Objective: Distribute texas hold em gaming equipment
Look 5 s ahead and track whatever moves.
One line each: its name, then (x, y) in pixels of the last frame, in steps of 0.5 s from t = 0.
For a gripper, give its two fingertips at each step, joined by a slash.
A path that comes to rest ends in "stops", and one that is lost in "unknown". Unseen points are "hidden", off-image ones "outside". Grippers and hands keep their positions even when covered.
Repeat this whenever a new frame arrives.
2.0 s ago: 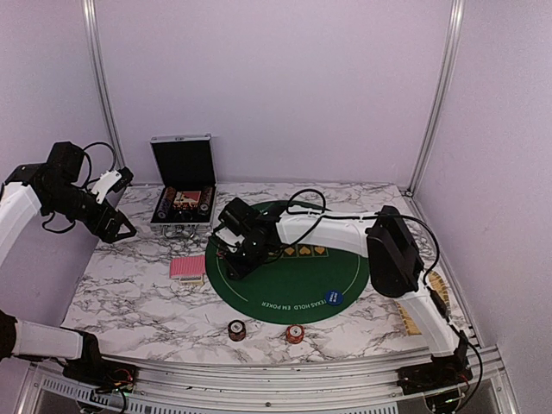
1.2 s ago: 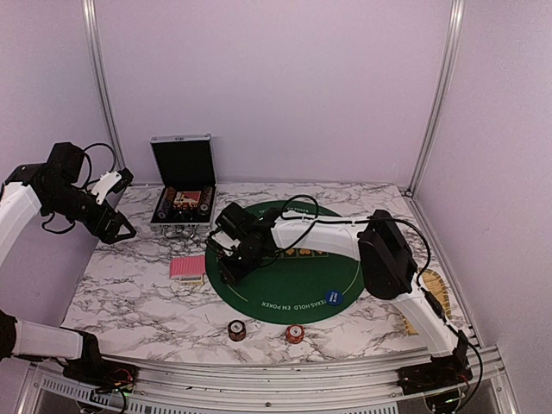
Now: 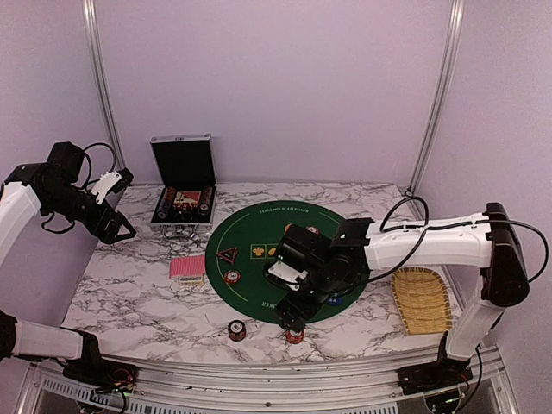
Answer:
red poker chip stack: (295, 332) (295, 332) hidden hidden hidden (295, 332) (297, 320) hidden (316, 301) stops
robot's right gripper: (282, 325)/(306, 299) (286, 339)/(308, 313) (282, 344)/(300, 322) (282, 341)/(296, 325) (286, 342)/(298, 328) (288, 340)/(296, 329) (287, 329)/(296, 318) (307, 296)/(317, 288) (307, 303)/(318, 296) (308, 305)/(319, 298) (305, 299)/(319, 291)

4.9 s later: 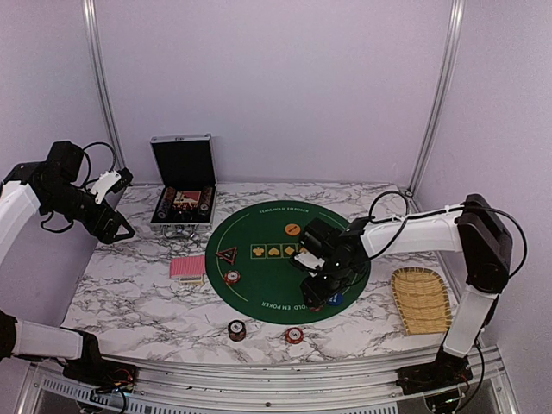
black poker chip: (236, 327) (236, 327) hidden hidden hidden hidden (226, 361) (223, 377) stops
black poker chip: (236, 329) (236, 329) hidden hidden hidden hidden (229, 351) stops
robot's right gripper: (306, 303)/(320, 295) (253, 295)/(272, 276) (227, 330)/(242, 307) (228, 334)/(239, 315) (228, 338)/(239, 319) (231, 337)/(239, 323) (233, 332)/(237, 325) (230, 339)/(242, 317) (226, 347)/(238, 323) (227, 344)/(235, 328) (229, 341)/(234, 328)

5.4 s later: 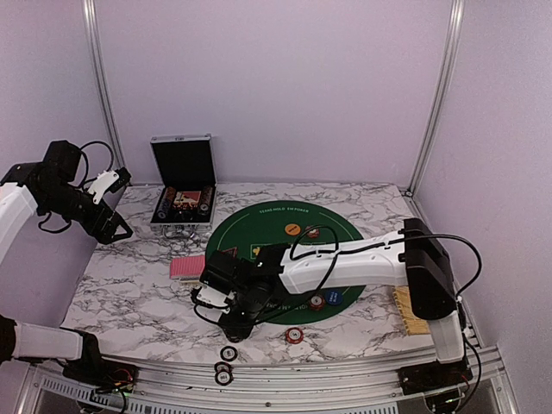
robot's right gripper: (229, 332)/(235, 320) (244, 282)/(253, 272) (243, 272)/(252, 265) (246, 280)/(254, 272) (244, 279)/(257, 267) (228, 312)/(243, 291) (227, 341)/(240, 316) (230, 343)/(240, 322) (233, 341)/(239, 326) (233, 335)/(238, 323) (235, 310)/(242, 299)

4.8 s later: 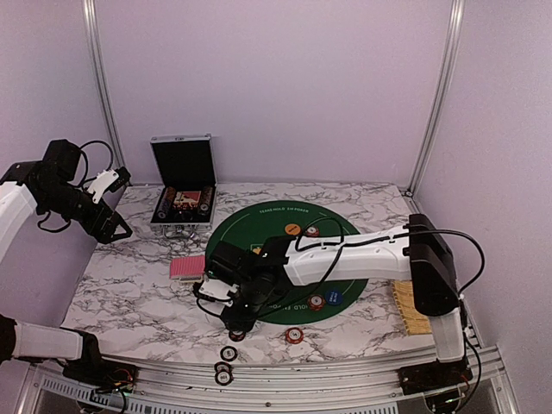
robot's right gripper: (230, 327)/(236, 314) (280, 245)/(290, 239) (326, 220)/(337, 217) (324, 231)/(335, 228) (320, 223)/(335, 219) (252, 256)/(270, 240) (233, 339)/(248, 315) (231, 344)/(243, 322) (232, 343)/(240, 327) (234, 337)/(240, 326) (229, 311)/(237, 299)

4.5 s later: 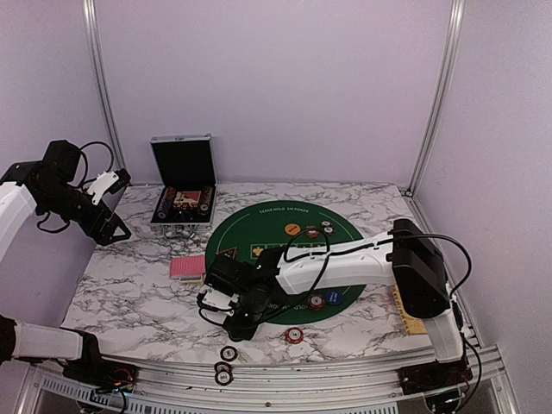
black poker chip stack: hidden hidden (315, 280) (344, 281) (350, 283) stops
robot's left gripper: (111, 215)/(129, 235) (111, 215)/(129, 235) (112, 218)/(130, 239) (115, 224)/(131, 245) (122, 236)/(136, 259) (141, 246)/(151, 270) (152, 250)/(158, 277) (162, 251)/(162, 279) (172, 258)/(168, 286) (176, 256)/(172, 284) (177, 253)/(173, 282)
robot's right gripper: (234, 337)/(240, 325) (231, 307)/(238, 296) (315, 283)/(325, 277) (343, 282)/(354, 277) (342, 284)/(360, 276) (318, 248)/(345, 241) (297, 245)/(327, 238) (290, 244)/(322, 240) stops

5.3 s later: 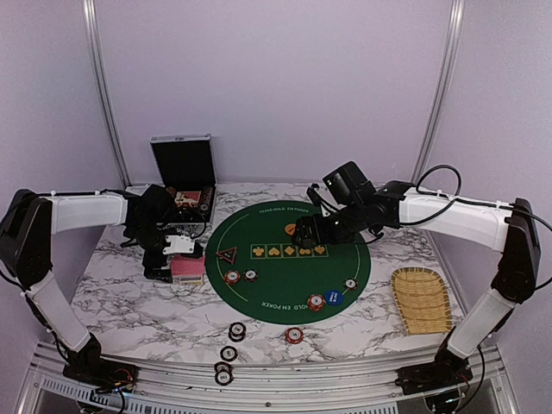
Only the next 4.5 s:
robot's right gripper: (292, 241)/(323, 238) (287, 245)/(318, 241) (286, 246)/(317, 243) (286, 248)/(317, 245) (286, 250)/(317, 246) (286, 252)/(317, 249) (285, 251)/(315, 248) (285, 252)/(315, 249) (284, 253)/(312, 251) (278, 252)/(304, 252)

